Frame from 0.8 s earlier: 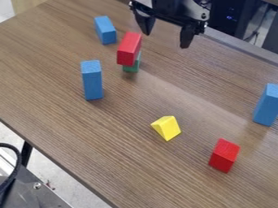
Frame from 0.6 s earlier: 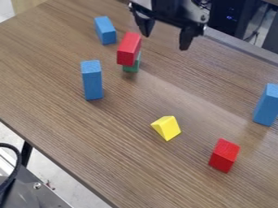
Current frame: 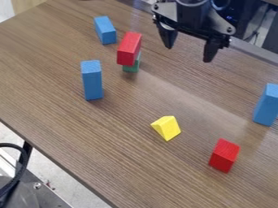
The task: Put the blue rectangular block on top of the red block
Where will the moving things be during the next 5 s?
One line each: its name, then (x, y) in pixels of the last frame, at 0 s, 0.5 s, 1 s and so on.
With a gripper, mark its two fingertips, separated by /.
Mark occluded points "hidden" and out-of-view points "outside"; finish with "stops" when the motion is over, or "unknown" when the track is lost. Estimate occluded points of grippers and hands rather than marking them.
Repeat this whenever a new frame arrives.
blue rectangular block: (268, 105) (268, 105) (268, 105) (268, 105) (268, 105) (268, 105) (268, 105) (263, 97) (256, 55) (249, 13) (203, 3)
black robot gripper: (169, 49)/(207, 62) (199, 61)/(240, 73) (228, 74)/(267, 87) (246, 85)/(276, 98) (254, 92)/(276, 105) (260, 93)/(276, 106) (259, 95)/(276, 108) (253, 102)/(276, 112) outside outside outside

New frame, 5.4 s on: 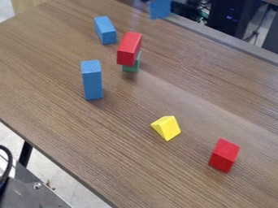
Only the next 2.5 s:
blue rectangular block: (159, 1) (147, 11) (142, 19) (139, 20) (136, 20) (133, 20)
black robot gripper: outside outside (130, 23)/(155, 19) (127, 24)/(152, 20) (124, 24)/(149, 20) (122, 23)/(146, 20)

